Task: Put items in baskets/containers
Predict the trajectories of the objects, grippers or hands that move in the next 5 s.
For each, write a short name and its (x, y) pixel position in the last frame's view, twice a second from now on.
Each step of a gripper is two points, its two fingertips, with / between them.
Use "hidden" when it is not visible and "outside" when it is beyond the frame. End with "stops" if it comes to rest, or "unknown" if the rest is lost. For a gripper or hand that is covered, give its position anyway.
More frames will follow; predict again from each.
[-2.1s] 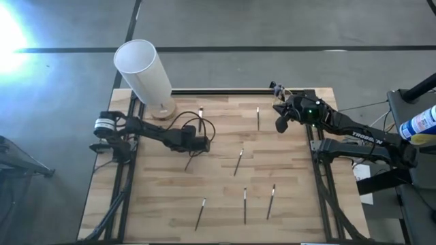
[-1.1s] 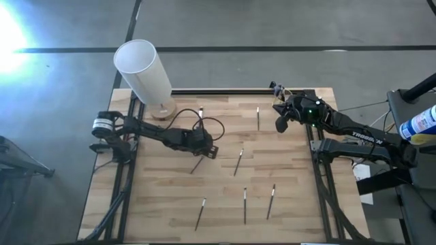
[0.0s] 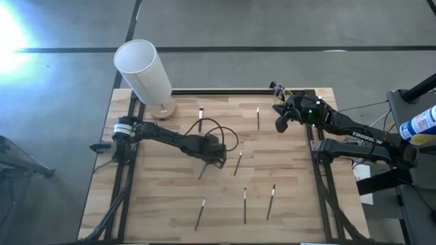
thin dark makeup brush: (206, 165) (217, 158) (227, 151) (232, 144) (236, 137) (239, 131) (243, 127) (260, 105) (282, 94) stops
robot's left gripper: (210, 156)/(213, 158) (210, 155)/(210, 155) (230, 138)/(230, 138) (237, 122)/(237, 122) (240, 119)/(240, 119) (240, 118)/(240, 118) (239, 118)/(240, 119) stops
robot's right gripper: (273, 107)/(273, 107) (272, 107)/(272, 107) (270, 112)/(270, 112) (263, 126)/(263, 125) (250, 129)/(248, 125) (239, 126)/(238, 122) (239, 123)/(239, 123) (261, 93)/(261, 92) (282, 74)/(283, 74) (283, 84)/(283, 84) (282, 88)/(285, 87)

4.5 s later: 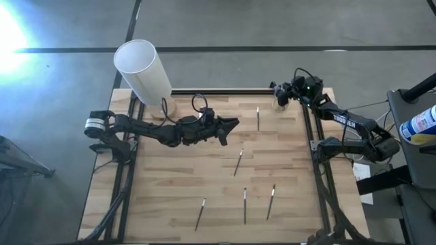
black makeup brush: (270, 201) (270, 201) (270, 201) (270, 201) (270, 201) (270, 201) (270, 201) (272, 202) (272, 202) (274, 202) (275, 194)
robot's right gripper: (283, 84)/(283, 84) (282, 88)/(285, 87) (284, 94)/(286, 93) (274, 118)/(274, 118) (274, 143)/(274, 143) (276, 168)/(277, 168) (271, 184)/(276, 183) (270, 188)/(273, 187) (273, 190)/(278, 189) (272, 188)/(275, 187) (272, 182)/(272, 182)

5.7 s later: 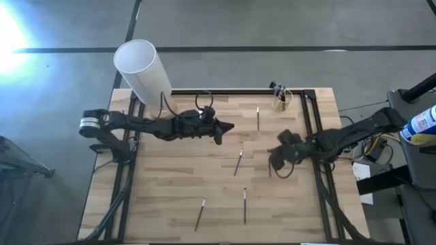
black makeup brush: (269, 162) (266, 154) (268, 154) (270, 154) (272, 154) (268, 138) (264, 122) (257, 112) (247, 110) stops
robot's left gripper: (234, 125)/(234, 125) (234, 128)/(236, 130) (234, 132)/(235, 134) (234, 132)/(235, 133) (232, 131)/(233, 132) (231, 129)/(233, 130) (237, 117)/(238, 119) (242, 112)/(243, 115) (243, 113)/(244, 116) (246, 115)/(247, 118) (248, 118)/(248, 118)
robot's right gripper: (271, 151)/(271, 151) (270, 135)/(270, 135) (273, 143)/(275, 141) (264, 141)/(268, 138) (264, 142)/(265, 141) (260, 134)/(261, 134) (267, 100)/(267, 100) (259, 93)/(259, 93) (250, 92)/(250, 92) stops

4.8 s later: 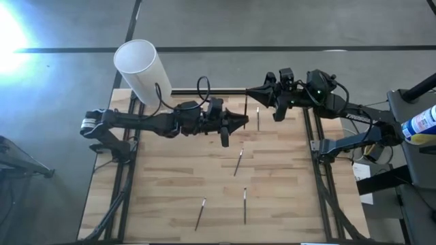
black makeup brush: (246, 109) (245, 109) (245, 109) (256, 104) (270, 98) (283, 93) stops
robot's left gripper: (248, 117)/(249, 119) (246, 117)/(246, 117) (246, 117)/(246, 117) (245, 117)/(246, 118) (245, 118)/(246, 121) (238, 123)/(238, 123) (220, 111)/(220, 111) (212, 104)/(212, 104) (209, 112)/(209, 112) (201, 135)/(201, 135) (200, 178)/(200, 178)
robot's right gripper: (248, 92)/(248, 92) (255, 93)/(255, 90) (244, 105)/(245, 100) (243, 100)/(243, 100) (264, 84)/(264, 84) (281, 78)/(281, 77) (284, 83)/(284, 82) (284, 87)/(288, 86) (287, 93)/(287, 93) (279, 102)/(279, 102) (275, 105)/(275, 105)

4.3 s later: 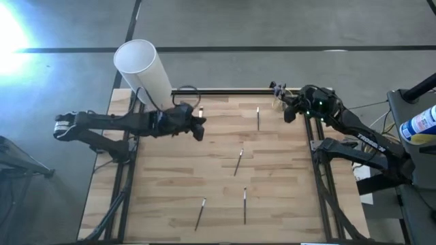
silver-banded makeup brush: (200, 214) (200, 214) (200, 214) (199, 213) (196, 211) hidden hidden hidden (196, 193) (221, 157) (239, 132)
robot's left gripper: (206, 120)/(206, 120) (199, 157)/(199, 157) (197, 191)/(199, 192) (201, 199)/(205, 201) (204, 201)/(207, 203) (212, 205)/(215, 209) (210, 208)/(213, 212) (209, 207)/(210, 207) (208, 184)/(208, 184) (226, 144)/(226, 144) (241, 115)/(241, 115)
robot's right gripper: (283, 99)/(283, 99) (276, 104)/(276, 104) (275, 105)/(275, 105) (275, 106)/(275, 106) (273, 109)/(273, 109) (273, 108)/(273, 108) (273, 109)/(273, 109) (273, 109)/(273, 109) (274, 108)/(274, 108) (272, 113)/(272, 113) (264, 118)/(264, 116)

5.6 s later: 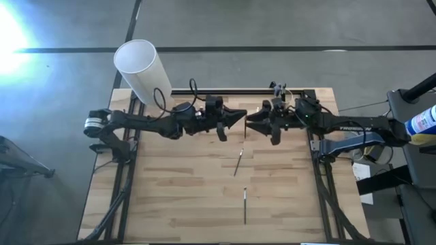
silver-banded makeup brush: (245, 125) (247, 126) (260, 112) (278, 97) (283, 96) (282, 97) stops
robot's left gripper: (246, 111)/(246, 111) (246, 112)/(246, 112) (243, 109)/(244, 111) (244, 114)/(244, 116) (243, 116)/(244, 118) (242, 109)/(243, 111) (240, 104)/(241, 106) (237, 102)/(239, 104) (228, 110)/(230, 111) (222, 114)/(224, 115) (211, 127)/(211, 127)
robot's right gripper: (247, 124)/(246, 119) (244, 119)/(244, 119) (257, 105)/(257, 105) (283, 79)/(283, 79) (282, 79)/(282, 79) (281, 83)/(282, 83) (282, 85)/(286, 84) (280, 89)/(282, 88) (263, 109)/(263, 109) (257, 121)/(257, 121) (256, 126)/(256, 126)

